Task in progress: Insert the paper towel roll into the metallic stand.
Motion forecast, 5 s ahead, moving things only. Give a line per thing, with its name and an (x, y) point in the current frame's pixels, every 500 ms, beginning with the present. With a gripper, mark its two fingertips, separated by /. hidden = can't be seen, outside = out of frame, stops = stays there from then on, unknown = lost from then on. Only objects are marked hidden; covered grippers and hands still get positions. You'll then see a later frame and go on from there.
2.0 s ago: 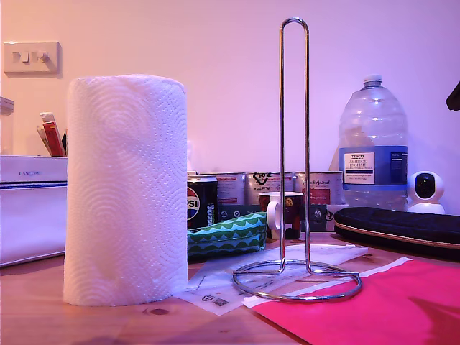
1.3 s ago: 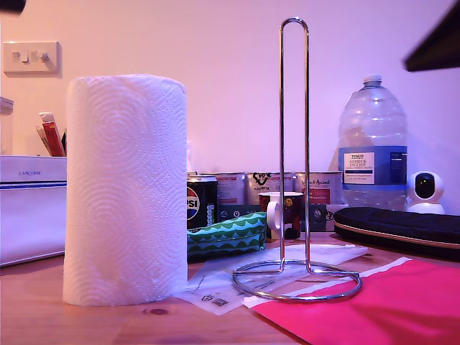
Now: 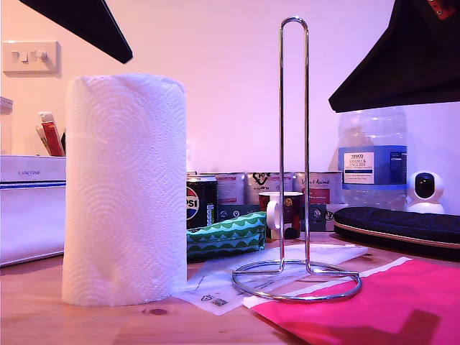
white paper towel roll: (125, 190) (125, 190) (123, 189) (119, 188) (117, 187) (115, 187) (112, 185) (109, 181) (113, 148) (124, 94) (134, 41)
metal wire towel stand: (295, 167) (295, 167) (295, 167) (295, 167) (296, 167) (296, 166) (292, 166) (284, 166) (283, 160) (286, 149) (288, 139)
clear plastic bag: (260, 275) (260, 275) (260, 275) (260, 275) (260, 275) (260, 275) (257, 275) (252, 275) stops
pink bag with white edge: (374, 306) (374, 306) (374, 306) (374, 306) (374, 306) (374, 306) (371, 307) (366, 308) stops
left gripper: (126, 61)/(131, 56) (136, 92)/(138, 81) (136, 97)/(137, 87) (133, 95)/(134, 88) (131, 95)/(131, 89) (128, 96)/(129, 90) (126, 94)/(126, 87) (123, 90)/(123, 84) outside outside outside
right gripper: (330, 101)/(336, 111) (334, 103)/(339, 111) (331, 130)/(337, 137) (325, 175)/(331, 181) (316, 210)/(322, 213) (305, 238)/(312, 239) (295, 250)/(301, 250) (286, 252)/(291, 252) (289, 247)/(294, 246) (301, 237)/(305, 236) (312, 226)/(316, 226)

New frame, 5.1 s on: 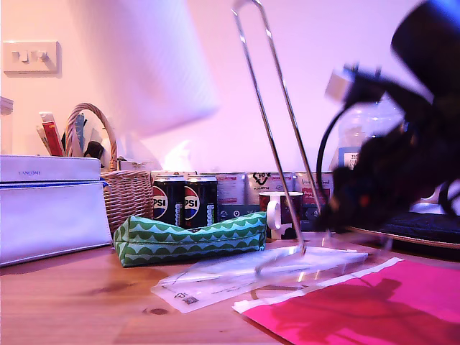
white paper towel roll: (137, 30) (144, 9) (127, 24) (120, 30) (116, 24) (116, 25) (120, 23) (139, 20) (156, 46) (169, 54) (189, 65)
metal wire towel stand: (289, 137) (300, 119) (323, 119) (349, 99) (358, 96) (355, 109) (340, 123) (312, 119) (244, 120) (222, 120) (227, 142)
right gripper: (314, 224)/(318, 224) (347, 191)/(351, 192) (392, 168)/(396, 170) (431, 141)/(435, 143) outside outside (436, 171)/(441, 172) (394, 160)/(399, 162) (307, 163)/(311, 165) (263, 151)/(267, 151) (234, 152)/(241, 152)

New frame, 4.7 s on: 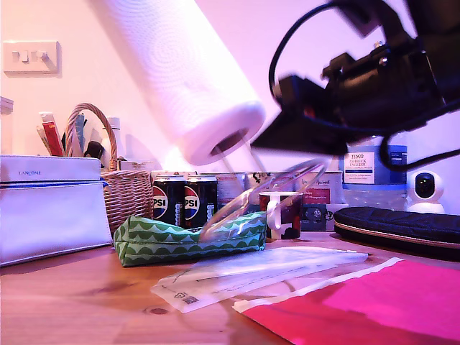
white paper towel roll: (173, 55) (200, 72) (204, 74) (216, 82) (234, 103) (241, 121) (238, 125) (241, 125) (272, 158) (290, 182) (290, 183)
metal wire towel stand: (219, 121) (233, 157) (236, 157) (245, 159) (256, 161) (258, 162) (258, 162) (259, 163) (278, 166) (287, 167) (287, 167)
left gripper: outside outside outside outside outside (245, 31)/(238, 26) (243, 33)/(236, 28) (244, 32)/(238, 27) (245, 34)/(249, 26) outside (203, 11)/(207, 6)
right gripper: (252, 144)/(256, 144) (222, 157)/(231, 157) (248, 158)/(257, 158) (286, 147)/(293, 149) (358, 101)/(363, 107) (410, 64)/(415, 70) outside outside outside outside outside

